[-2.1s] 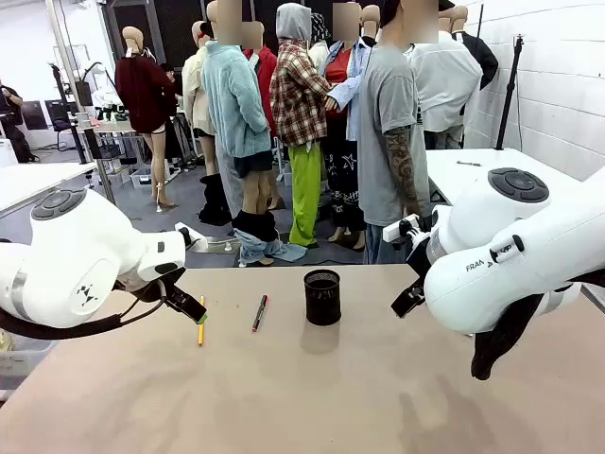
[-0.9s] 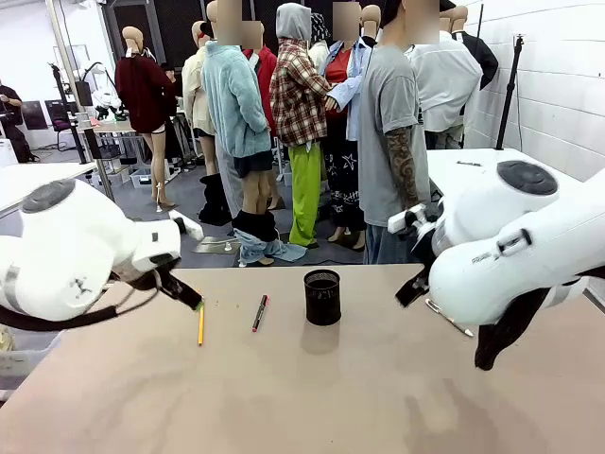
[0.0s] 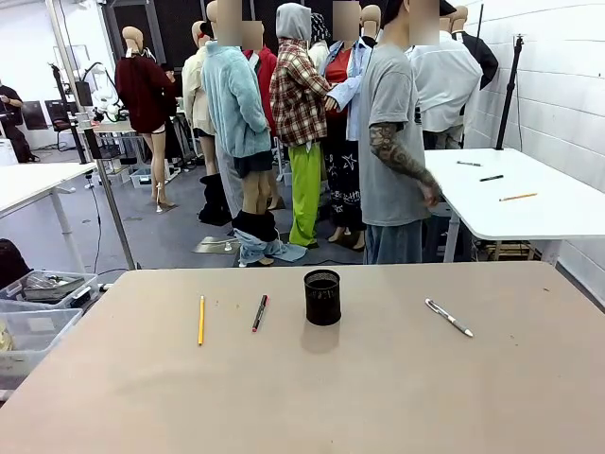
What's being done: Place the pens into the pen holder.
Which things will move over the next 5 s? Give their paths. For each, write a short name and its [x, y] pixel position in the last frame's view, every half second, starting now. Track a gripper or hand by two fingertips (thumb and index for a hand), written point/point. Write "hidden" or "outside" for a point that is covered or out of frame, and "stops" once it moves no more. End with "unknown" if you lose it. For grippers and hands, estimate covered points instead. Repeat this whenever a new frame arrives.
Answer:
white ballpoint pen: [449, 318] [449, 318] [449, 318] [449, 318] [449, 318] [449, 318] [449, 318] [449, 318] [448, 317] [440, 312] [393, 262]
orange pencil: [518, 197] hidden hidden hidden hidden [469, 137] [451, 131] [447, 129] [444, 128] hidden hidden
hand on the left: [440, 197]/[436, 207] [475, 192]/[477, 200] [510, 188]/[518, 193] [514, 191]/[521, 196] [509, 168]/[515, 174] [469, 137]/[472, 144] [458, 132]/[463, 137] [470, 146]/[474, 151] [478, 158]/[482, 163] [473, 161]/[479, 163] [467, 149]/[474, 153]
hand on the right: outside outside outside outside outside [444, 131]/[452, 139] [450, 127]/[456, 137] [449, 127]/[451, 136] [446, 126]/[446, 135] [437, 127]/[437, 135] [436, 125]/[437, 133]
robot's right gripper: outside outside [511, 220]/[472, 238] [481, 255]/[447, 273] [480, 265]/[447, 282] [468, 281]/[439, 294] [464, 303]/[437, 316] [457, 309]/[435, 320] [448, 314]/[440, 318] [443, 314]/[440, 316] [396, 258]/[394, 260]

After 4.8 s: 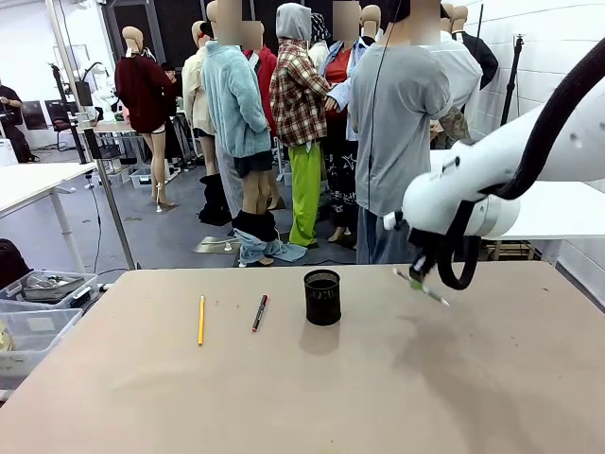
white ballpoint pen: [421, 288] [352, 223] [345, 238] [325, 239] [309, 242] [313, 255] [315, 257] [314, 250] [313, 250] [314, 260] [318, 280]
hand on the left: [467, 149]/[474, 153] outside outside outside outside outside [493, 175]/[500, 174] [493, 176]/[499, 177] [486, 168]/[492, 170] outside outside
robot's right gripper: [419, 288]/[417, 290] [350, 221]/[349, 223] [342, 237]/[341, 239] [323, 231]/[322, 233] [304, 240]/[303, 242] [307, 257]/[307, 259] [312, 257]/[311, 258] [311, 240]/[311, 241] [310, 246]/[310, 247] [311, 255]/[311, 256] [312, 265]/[312, 267]

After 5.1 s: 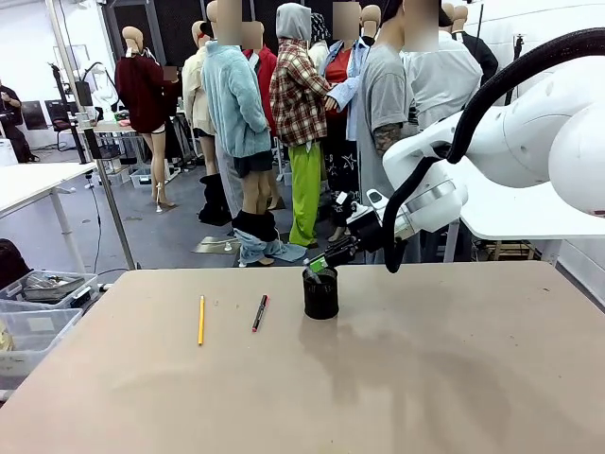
orange pencil: hidden hidden [458, 128] [443, 131] [423, 133] [387, 137] [343, 150] [330, 155] [300, 164] [275, 173] [263, 179]
gray pen: hidden hidden hidden hidden hidden [381, 140] [340, 155] [331, 161] [302, 171] [277, 181] [265, 186]
black pen with blue end: hidden hidden [451, 133] [437, 134] [417, 134] [383, 138] [341, 153] [332, 163] [302, 173] [278, 183] [266, 188]
hand on the left: outside outside [459, 128]/[462, 134] [444, 131]/[447, 138] [424, 132]/[427, 139] [392, 134]/[394, 142] [352, 146]/[353, 157] [337, 153]/[343, 166] [308, 162]/[317, 175] [284, 172]/[292, 184] [272, 177]/[280, 190]
hand on the right: outside outside [444, 145]/[441, 152] [443, 145]/[441, 156] [437, 146]/[434, 159] [413, 157]/[404, 172] [375, 177]/[363, 185] [363, 191]/[348, 195] [326, 188]/[317, 198] [295, 181]/[291, 199] [278, 178]/[275, 198]
robot's left gripper: outside outside outside outside outside [77, 256]/[34, 251] [161, 271]/[117, 272] [152, 270]/[106, 277] [185, 288]/[143, 298] [217, 304]/[179, 310] [213, 311]/[175, 318]
robot's right gripper: [313, 264]/[312, 267] [347, 250]/[344, 257] [469, 250]/[458, 257] [597, 273]/[577, 276] outside stops

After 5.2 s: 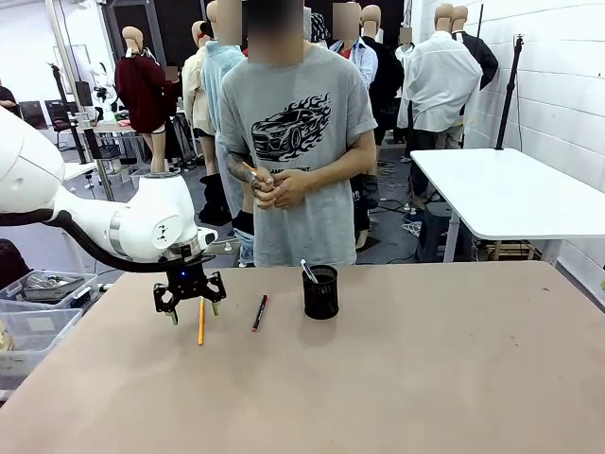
yellow pencil with eraser: [200, 321] [200, 321] [199, 321] [201, 320] [213, 286] [190, 247] [151, 224] [194, 221] [238, 217] [262, 213] [299, 217]
orange pencil: [260, 180] [274, 176] [293, 181] [290, 183] [295, 204] [308, 241] [312, 259] [320, 267] [328, 275] stops
gray pen: [262, 187] [272, 183] [292, 184] [296, 191] [298, 215] [307, 253] [310, 271] [314, 281] [319, 291] stops
black pen with blue end: [263, 189] [273, 184] [291, 184] [292, 188] [295, 211] [304, 248] [307, 267] [311, 279] [316, 290] stops
hand on the left: [269, 178]/[277, 191] [283, 176]/[285, 185] [301, 179]/[311, 191] [293, 179]/[302, 193] [299, 201]/[306, 216] [313, 241]/[315, 259] [305, 259]/[303, 278] [281, 261]/[277, 275] [256, 263]/[252, 272] [248, 263]/[243, 271] [246, 262]/[242, 270]
hand on the right: [272, 178]/[269, 198] [284, 182]/[276, 198] [305, 185]/[302, 200] [312, 186]/[309, 207] [318, 189]/[316, 209] [322, 192]/[320, 211] [327, 203]/[327, 220] [340, 229]/[342, 242] [353, 254]/[357, 263] stops
robot's left gripper: [215, 315]/[177, 323] [213, 323]/[186, 329] [204, 325]/[196, 326] [203, 325]/[200, 325] [207, 290]/[204, 290] [238, 242]/[236, 242] [85, 227]/[84, 228] [125, 218]/[124, 219] [251, 222]/[250, 223] [256, 217]/[256, 217] [301, 222]/[301, 223]

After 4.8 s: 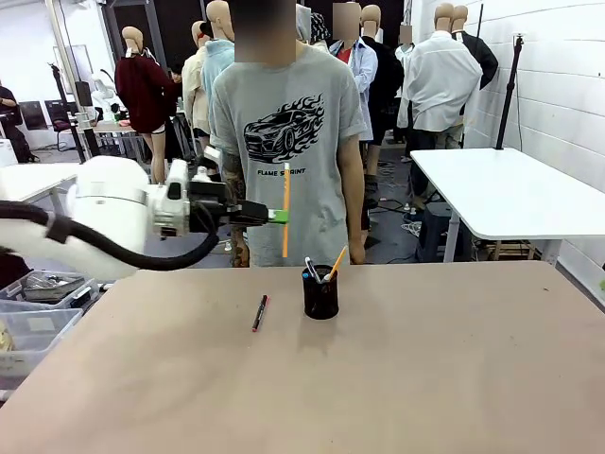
yellow pencil with eraser: [285, 210] [320, 228] [320, 235] [325, 247] [324, 252] [323, 260] [323, 268] stops
hand on the left: [247, 262]/[242, 270] [246, 262]/[241, 270] [262, 264]/[258, 272] [274, 264]/[269, 272] stops
hand on the right: [351, 257]/[356, 267] [358, 255]/[364, 265] [365, 259]/[371, 269] [371, 259]/[376, 270] stops
robot's left gripper: [284, 216]/[283, 216] [321, 233]/[320, 234] [322, 239]/[321, 239] [326, 250]/[325, 249] [325, 256]/[324, 255] [323, 250]/[317, 245] [291, 209]/[280, 202] [236, 250]/[221, 244] [226, 282]/[204, 279] [252, 321]/[229, 320] [262, 314]/[239, 313]

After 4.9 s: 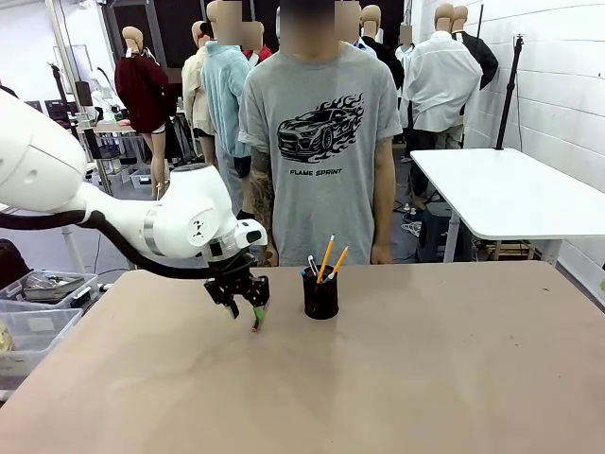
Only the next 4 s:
black pen with red cap: [260, 313] [260, 313] [260, 313] [258, 314] [261, 291] [266, 252] [293, 211] [303, 230] [314, 236]
robot's left gripper: [260, 320]/[238, 319] [269, 311]/[248, 308] [275, 313]/[255, 311] [262, 313]/[256, 312] [263, 309]/[259, 308] [271, 255]/[267, 256] [297, 207]/[294, 207] [307, 226]/[305, 226] [321, 233]/[319, 232]

